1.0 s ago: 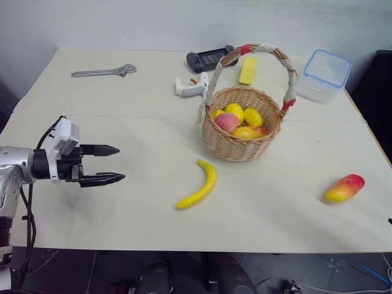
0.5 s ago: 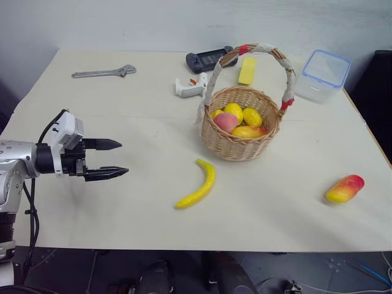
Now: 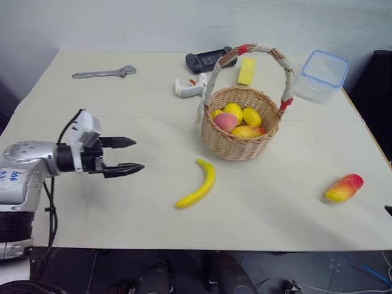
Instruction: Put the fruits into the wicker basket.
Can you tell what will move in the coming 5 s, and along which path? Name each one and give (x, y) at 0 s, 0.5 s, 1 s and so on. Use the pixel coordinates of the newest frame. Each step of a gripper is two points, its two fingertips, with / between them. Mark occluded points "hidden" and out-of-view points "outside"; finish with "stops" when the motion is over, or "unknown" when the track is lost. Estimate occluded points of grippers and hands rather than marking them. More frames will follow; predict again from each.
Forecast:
yellow banana: (203, 186) (205, 183) (205, 183) (205, 183) (181, 147) (252, 115) (254, 118) (252, 123) (250, 122) (242, 121) (239, 121)
red and yellow mango: (344, 188) (344, 188) (344, 188) (344, 188) (353, 194) (353, 194) (352, 194) (352, 192) (349, 190) (335, 179) (299, 151)
wicker basket: (243, 115) (243, 116) (243, 116) (243, 116) (254, 117) (251, 116) (249, 116) (248, 115) (246, 114) (239, 113) (238, 113)
left gripper: (137, 143)/(145, 166) (186, 165)/(200, 183) (198, 180)/(212, 197) (197, 186)/(203, 195) (173, 149)/(179, 160) (244, 118)/(250, 127) (252, 114)/(260, 123) (235, 99)/(240, 121) (209, 119)/(198, 155) (217, 122)/(207, 160) (205, 114)/(198, 151)
right gripper: (391, 163)/(384, 207) (311, 173)/(304, 216) (291, 180)/(284, 224) (293, 184)/(285, 228) (300, 165)/(288, 205) (297, 159)/(281, 195) (301, 151)/(282, 187) (328, 155)/(303, 183) (382, 191)/(352, 195) (347, 184)/(328, 176) (309, 153)/(291, 152)

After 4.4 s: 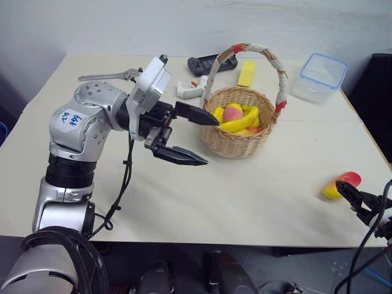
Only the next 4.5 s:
yellow banana: (243, 121) (240, 121) (237, 121) (237, 120) (237, 117) (237, 115) (242, 114) (277, 111) (328, 147) (329, 162)
red and yellow mango: (342, 185) (306, 157) (270, 129) (238, 106) (223, 107) (211, 108) (216, 108) (251, 105) (300, 136) (298, 151)
wicker basket: (239, 113) (238, 113) (237, 112) (236, 111) (233, 109) (231, 107) (236, 106) (272, 100) (320, 135) (315, 146)
left gripper: (220, 124)/(208, 162) (208, 115)/(200, 153) (196, 107)/(192, 143) (189, 100)/(188, 136) (188, 96)/(188, 131) (191, 89)/(190, 126) (193, 86)/(194, 124) (195, 84)/(196, 121) (201, 88)/(201, 122) (203, 86)/(202, 119)
right gripper: (355, 190)/(336, 181) (316, 159)/(298, 157) (278, 128)/(261, 132) (250, 103)/(232, 112) (268, 101)/(245, 113) (287, 96)/(260, 107) (281, 92)/(267, 98) (322, 83)/(314, 87) (375, 125)/(368, 127) outside

